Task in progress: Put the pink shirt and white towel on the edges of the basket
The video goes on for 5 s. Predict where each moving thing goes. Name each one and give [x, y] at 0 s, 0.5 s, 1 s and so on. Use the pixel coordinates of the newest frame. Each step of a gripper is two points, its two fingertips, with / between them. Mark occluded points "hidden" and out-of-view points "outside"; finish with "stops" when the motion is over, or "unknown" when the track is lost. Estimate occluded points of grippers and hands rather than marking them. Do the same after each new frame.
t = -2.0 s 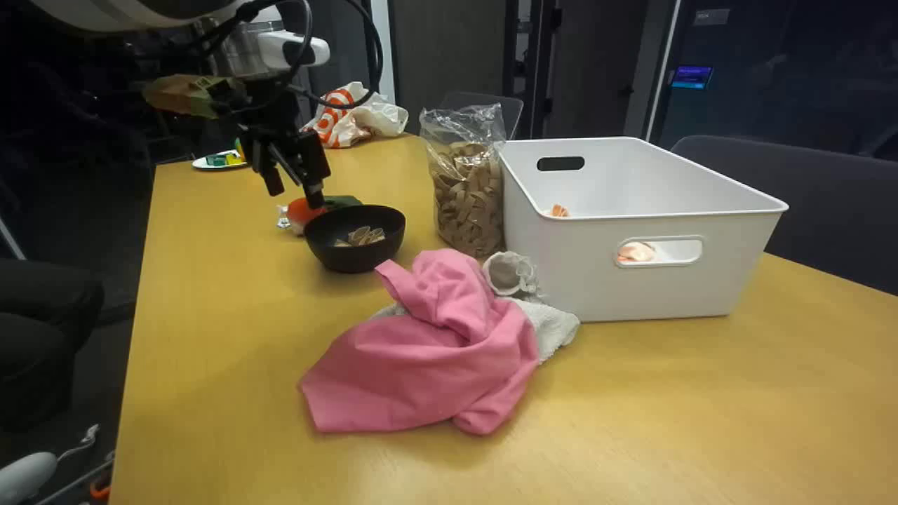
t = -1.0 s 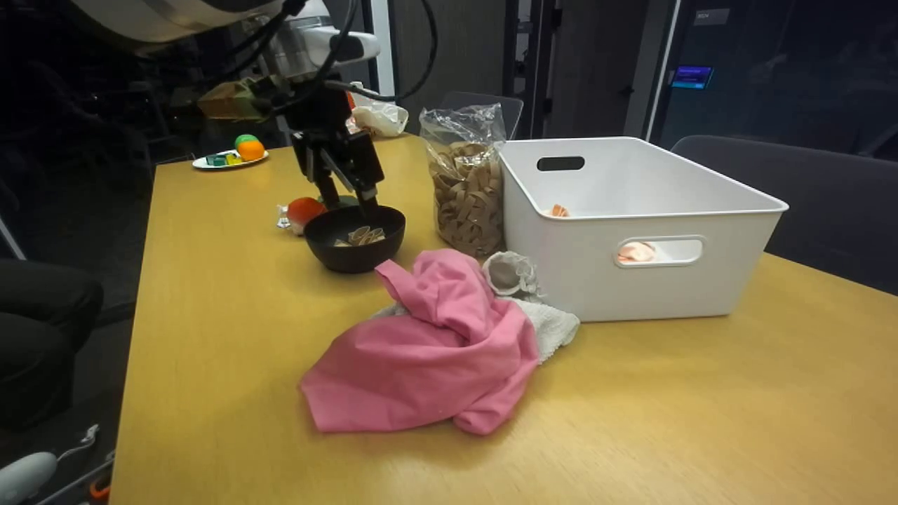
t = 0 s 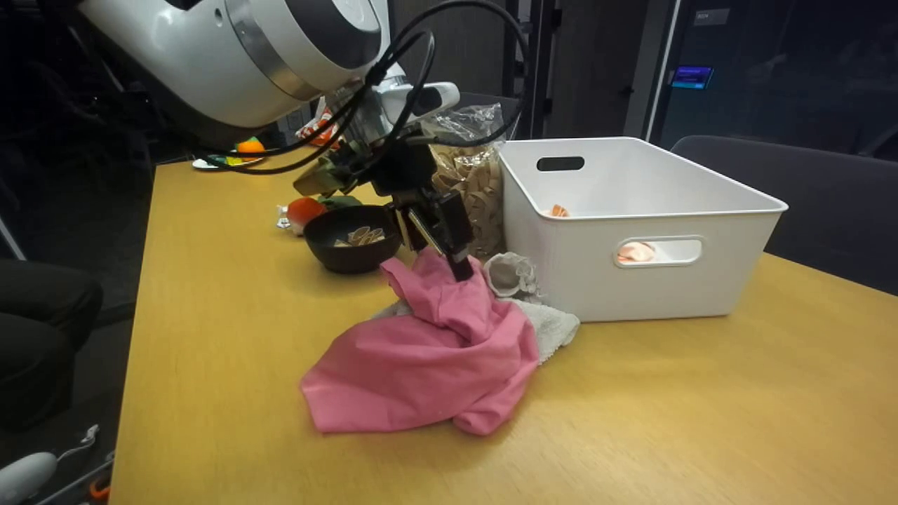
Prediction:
pink shirt: [428, 351] [429, 346] [441, 333] [504, 292] [643, 263] [745, 256] [650, 188] [622, 259] [634, 275] stops
gripper: [464, 276]/[434, 271] [459, 278]/[451, 276] [491, 244]/[488, 243] [559, 161]/[556, 163] [674, 59]/[669, 66] [761, 44]/[754, 52] outside [581, 23]/[564, 42] [575, 36]/[546, 62] [512, 103]/[483, 115] [465, 238]/[439, 233]

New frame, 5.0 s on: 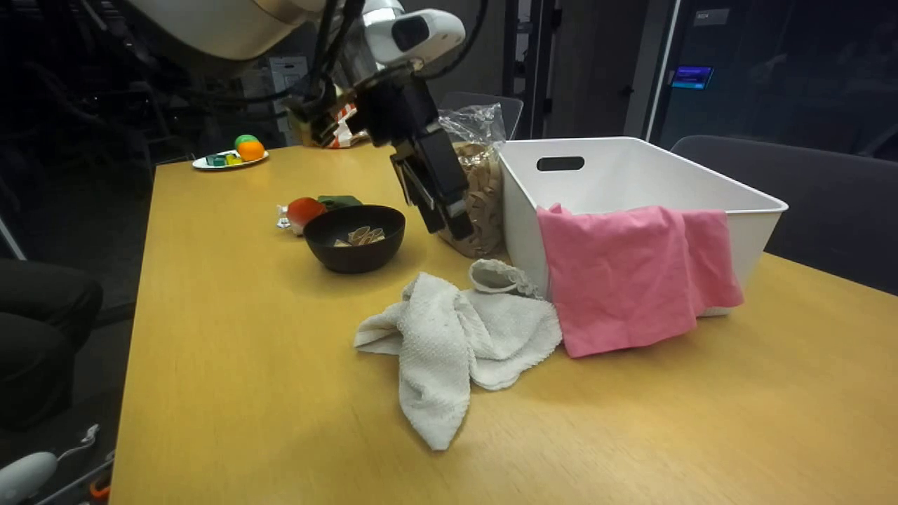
white towel: [463, 341] [463, 341] [459, 342] [459, 338] [460, 335] [458, 319] [444, 269] [407, 205] [470, 174] [517, 171] [523, 213]
gripper: [465, 238]/[439, 233] [461, 316]/[434, 296] [415, 330]/[405, 290] [431, 341]/[416, 306] [429, 331]/[423, 318] [430, 301]/[427, 297] [413, 212]/[411, 209] [385, 130]/[382, 128] [462, 94]/[457, 96] [551, 68]/[545, 72] [582, 117]/[558, 132]

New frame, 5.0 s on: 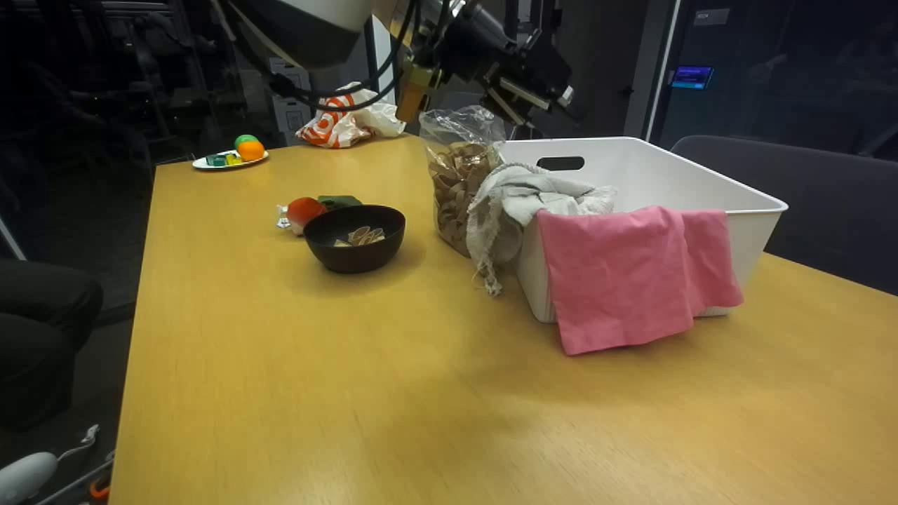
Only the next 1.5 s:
gripper: [582, 117]/[558, 132] [578, 124]/[542, 143] [519, 86]/[482, 101] [465, 38]/[430, 66]

